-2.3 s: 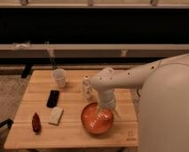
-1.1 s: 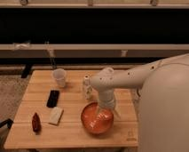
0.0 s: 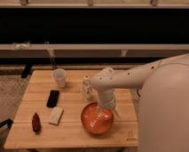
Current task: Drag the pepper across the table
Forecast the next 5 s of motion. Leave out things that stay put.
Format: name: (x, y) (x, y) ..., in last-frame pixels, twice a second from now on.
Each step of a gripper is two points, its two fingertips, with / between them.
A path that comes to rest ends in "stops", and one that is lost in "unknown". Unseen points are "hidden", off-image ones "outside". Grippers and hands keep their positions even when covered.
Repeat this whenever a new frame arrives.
robot's right gripper: (98, 115)/(120, 117) (98, 115)/(120, 117) (88, 120)/(110, 119) (63, 139)/(88, 132) (43, 150)/(68, 139) (40, 150)/(65, 138) (40, 150)/(65, 138) (34, 148)/(59, 136) (32, 142)/(55, 131) (26, 141)/(49, 129) (31, 141)/(44, 134)

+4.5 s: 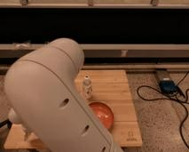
robot's right gripper: (26, 141)/(49, 129) (31, 141)/(44, 134) (38, 139)/(40, 138) (37, 140)/(43, 137) (27, 144)/(47, 133) (26, 144)/(47, 132) (26, 144)/(47, 132) (28, 142)/(47, 129) (29, 140)/(47, 127) (35, 136)/(41, 132) (36, 135)/(37, 134)

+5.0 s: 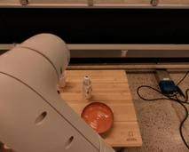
dark red pepper: hidden hidden hidden hidden hidden hidden hidden (45, 131) (47, 131) (50, 131) (55, 130)
robot's right gripper: (36, 135)/(37, 134) (39, 139)/(41, 138) (33, 149)/(34, 148) (33, 149)/(34, 147) (43, 140)/(44, 139) (47, 136)/(49, 135) (50, 135)/(50, 133) (54, 136)/(54, 134) (58, 135)/(59, 134) (61, 133)/(62, 132) (66, 133)/(67, 132)

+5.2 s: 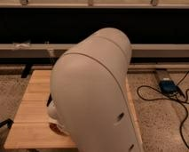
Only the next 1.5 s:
dark red pepper: (56, 129) (61, 129) (62, 129) (63, 130)
robot's right gripper: (68, 133)/(69, 132) (71, 134)/(74, 130) (69, 140)/(81, 124) (68, 140)/(81, 123)

